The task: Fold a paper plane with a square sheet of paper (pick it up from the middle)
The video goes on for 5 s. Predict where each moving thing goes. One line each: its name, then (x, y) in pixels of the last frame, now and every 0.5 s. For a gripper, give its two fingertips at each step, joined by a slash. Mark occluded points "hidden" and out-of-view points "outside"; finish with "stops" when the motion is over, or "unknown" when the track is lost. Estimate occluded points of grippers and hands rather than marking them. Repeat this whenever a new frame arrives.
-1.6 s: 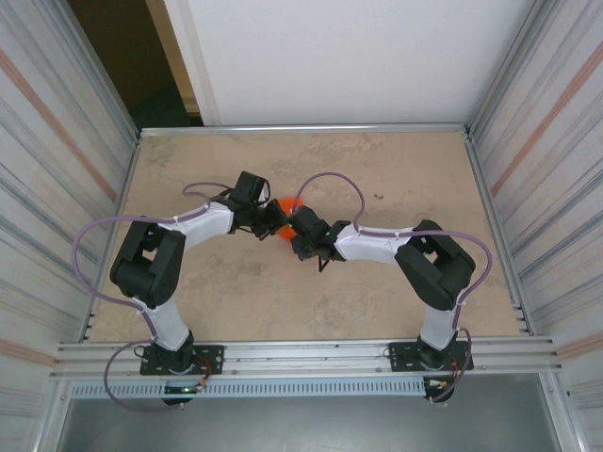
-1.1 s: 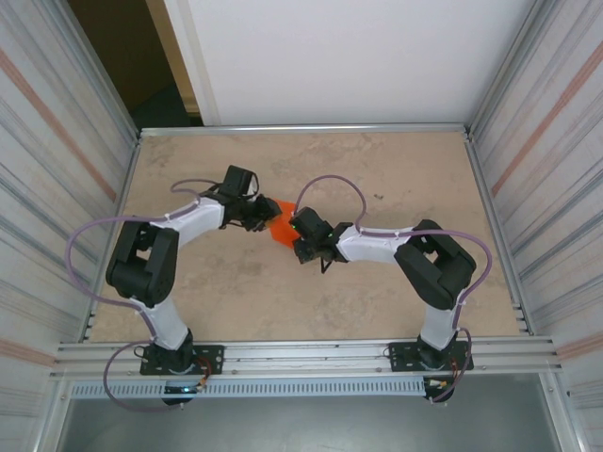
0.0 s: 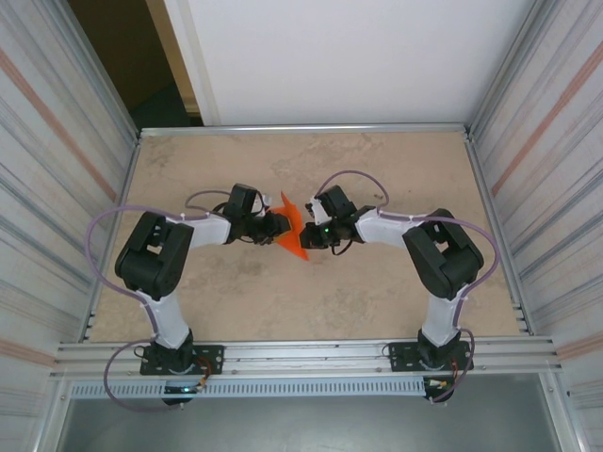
robot's left gripper: (287, 233)/(292, 230) (286, 238)/(288, 237) (286, 238)/(287, 237) (286, 238)/(287, 237) (286, 238)/(287, 237) (286, 238)/(287, 237) (273, 227)/(275, 226) (272, 236)/(272, 236) (272, 236)/(272, 236) (272, 235)/(273, 234) (282, 234)/(286, 232)
robot's right gripper: (300, 243)/(302, 243) (295, 242)/(300, 242) (294, 242)/(299, 241) (293, 244)/(299, 242) (294, 243)/(298, 242) (295, 243)/(297, 242) (292, 244)/(293, 244) (291, 248)/(292, 248) (289, 251)/(290, 251) (288, 251)/(289, 251) (293, 252)/(294, 252)

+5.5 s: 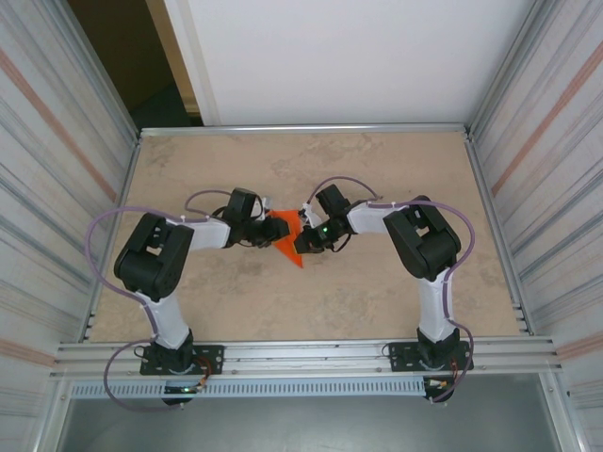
robot's left gripper: (285, 236)/(291, 233) (283, 239)/(291, 235) (283, 240)/(291, 235) (283, 239)/(292, 235) (283, 240)/(292, 235) (282, 240)/(291, 236) (282, 240)/(291, 236) (282, 240)/(291, 236) (282, 240)/(291, 236) (283, 239)/(292, 234) (280, 225)/(289, 221)

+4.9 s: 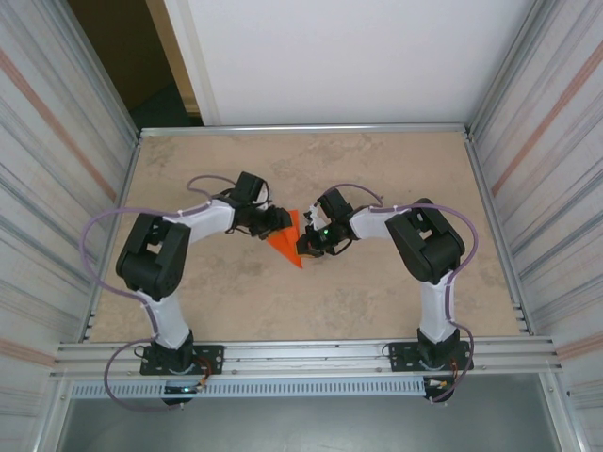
robot's left gripper: (280, 231)/(291, 226) (288, 233)/(291, 232) (293, 234)/(295, 233) stops
robot's right gripper: (296, 254)/(296, 254) (297, 253)/(297, 253) (296, 253)/(297, 253) (295, 252)/(298, 253) (297, 253)/(298, 253) (298, 253)/(298, 253) (298, 253)/(298, 253) (297, 253)/(298, 253) (297, 253)/(298, 253) (298, 252)/(300, 253) (309, 252)/(314, 254)

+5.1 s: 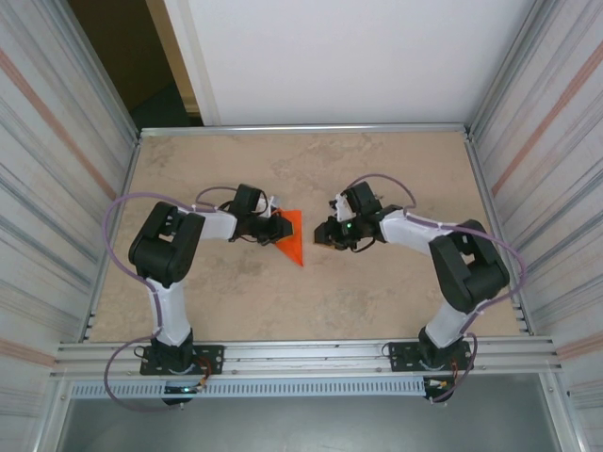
robot's right gripper: (313, 242)/(318, 243) (291, 250)/(293, 251) (290, 255)/(292, 256) (291, 259)/(293, 259) (291, 260)/(293, 261) (295, 256)/(298, 257) (294, 263)/(296, 264) (294, 265)/(296, 266) (300, 247)/(302, 248) (290, 254)/(291, 254) (294, 257)/(295, 257)

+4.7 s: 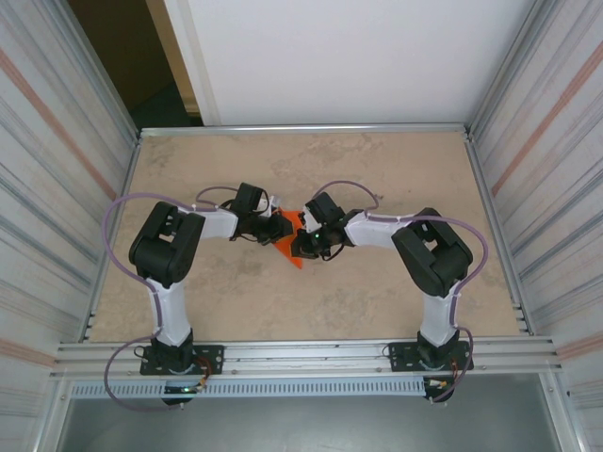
orange folded paper: (288, 234) (286, 236) (288, 241) (289, 243) stops
robot's left gripper: (292, 235)/(294, 234) (291, 236)/(294, 234) (291, 233)/(294, 232) (286, 231)/(289, 229) (260, 212)/(263, 211) (286, 226)/(289, 224) (297, 242)/(299, 241) (294, 239)/(296, 238) (289, 237)/(290, 236) stops
robot's right gripper: (292, 254)/(293, 254) (296, 257)/(297, 257) (302, 264)/(303, 264) (304, 264)/(305, 264) (306, 265)/(307, 265) (307, 267)/(308, 267) (308, 267)/(308, 267) (308, 267)/(309, 267) (307, 266)/(308, 266) (294, 242)/(294, 242) (291, 247)/(291, 247)

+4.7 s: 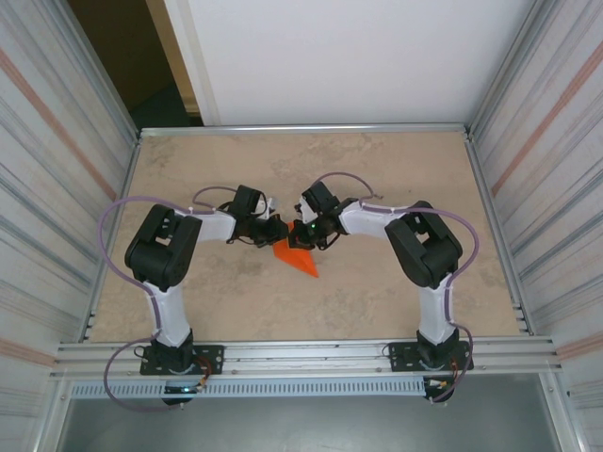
robot's left gripper: (289, 237)/(290, 237) (288, 237)/(289, 237) (288, 237)/(289, 237) (288, 237)/(289, 237) (289, 237)/(290, 237) (290, 236)/(291, 235) (289, 236)/(291, 235) (256, 219)/(259, 217) (237, 221)/(250, 213) (224, 237)/(247, 227) (224, 240)/(247, 232)
robot's right gripper: (290, 246)/(290, 246) (292, 249)/(292, 249) (304, 264)/(304, 264) (313, 280)/(313, 280) (316, 259)/(316, 259) (298, 246)/(298, 246) (301, 254)/(301, 254) (300, 253)/(300, 253) (304, 229)/(315, 232) (308, 225)/(331, 230) (301, 234)/(321, 237)

